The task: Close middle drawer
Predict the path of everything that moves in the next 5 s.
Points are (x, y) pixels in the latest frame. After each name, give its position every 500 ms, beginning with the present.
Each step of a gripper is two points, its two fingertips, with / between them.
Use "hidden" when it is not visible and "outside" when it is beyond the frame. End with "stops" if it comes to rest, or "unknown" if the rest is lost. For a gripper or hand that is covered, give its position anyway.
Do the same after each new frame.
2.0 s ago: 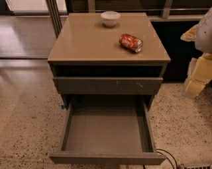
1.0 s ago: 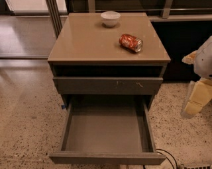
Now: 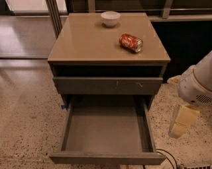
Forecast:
robot gripper: (168, 81)/(173, 136) (159, 93)/(161, 148) (146, 106)/(149, 160) (143, 116)/(144, 149) (141, 127)/(141, 136) (136, 137)/(136, 142) (123, 149)/(122, 152) (122, 150)/(121, 154) (119, 156)/(118, 159) (116, 160)/(116, 163) (113, 163)/(113, 166)

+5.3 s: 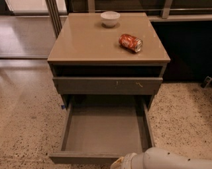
gray middle drawer: (107, 129) (107, 129) (107, 129) (107, 129) (107, 129) (107, 129) (107, 127) (107, 124) (107, 119) (107, 115) (107, 112)
robot gripper: (111, 166)/(111, 168) (108, 167)/(108, 168) (105, 167)/(105, 168) (104, 167)/(103, 168) (105, 164)/(105, 167) (106, 162)/(105, 165) (106, 160)/(106, 162) (106, 155)/(106, 158) (105, 147)/(104, 149) (104, 142)/(104, 144) (104, 136)/(104, 138)

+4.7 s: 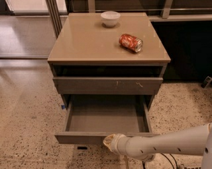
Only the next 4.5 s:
gray middle drawer: (107, 114) (107, 110) (107, 107) (107, 104) (107, 101) (108, 100) (108, 99) (108, 97) (108, 94) (108, 93)
robot gripper: (104, 140)/(103, 142) (104, 134)/(104, 136) (105, 130)/(104, 132) (105, 126)/(105, 128) (106, 121)/(105, 123) (107, 117)/(106, 119) (107, 116)/(106, 118) (108, 113)/(108, 114) (110, 109)/(109, 111) (109, 107)/(109, 109)

